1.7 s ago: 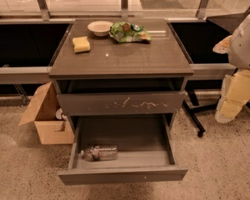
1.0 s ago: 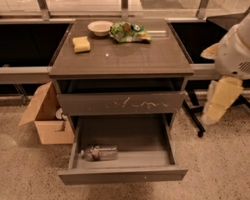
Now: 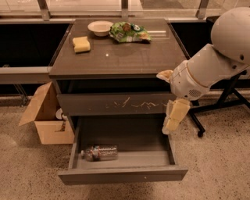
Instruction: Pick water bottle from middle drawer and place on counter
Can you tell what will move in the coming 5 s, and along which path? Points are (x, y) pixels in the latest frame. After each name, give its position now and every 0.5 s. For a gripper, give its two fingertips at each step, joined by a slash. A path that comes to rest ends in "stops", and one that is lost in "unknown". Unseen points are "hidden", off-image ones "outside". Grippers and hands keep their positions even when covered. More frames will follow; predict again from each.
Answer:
robot gripper: (157, 76)/(166, 133) (147, 91)/(157, 144) (137, 106)/(148, 154) (126, 119)/(135, 163) (122, 123)/(130, 166) (116, 124)/(122, 162) (108, 126)/(111, 161) (101, 128)/(103, 161) (98, 129)/(101, 162) (95, 137)/(97, 162) (92, 144)/(93, 162)

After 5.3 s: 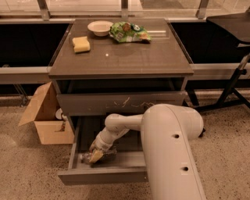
clear plastic water bottle: (99, 154) (102, 152) (105, 150) (114, 146) (117, 146) (122, 141) (127, 133) (130, 127) (133, 120) (140, 98) (143, 83)
robot gripper: (90, 149)/(91, 162) (92, 147)/(94, 160) (95, 146)/(96, 158) (103, 140)/(105, 153) (107, 139)/(109, 153) (111, 133)/(112, 147) (115, 124)/(115, 140) (118, 117)/(118, 134) (120, 110)/(120, 127) (126, 88)/(126, 106) (130, 72)/(129, 91)

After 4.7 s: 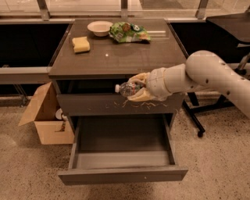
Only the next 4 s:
clear plastic water bottle: (142, 91) (144, 79) (143, 71) (141, 60) (140, 50) (140, 46) (142, 48) (143, 47) (143, 43)
robot gripper: (129, 80)/(128, 98) (131, 68)/(129, 87) (130, 58)/(129, 78) (129, 47)/(127, 67) (128, 38)/(127, 56) (129, 35)/(127, 51) (131, 36)/(129, 51) (136, 33)/(131, 54) (145, 21)/(134, 62)

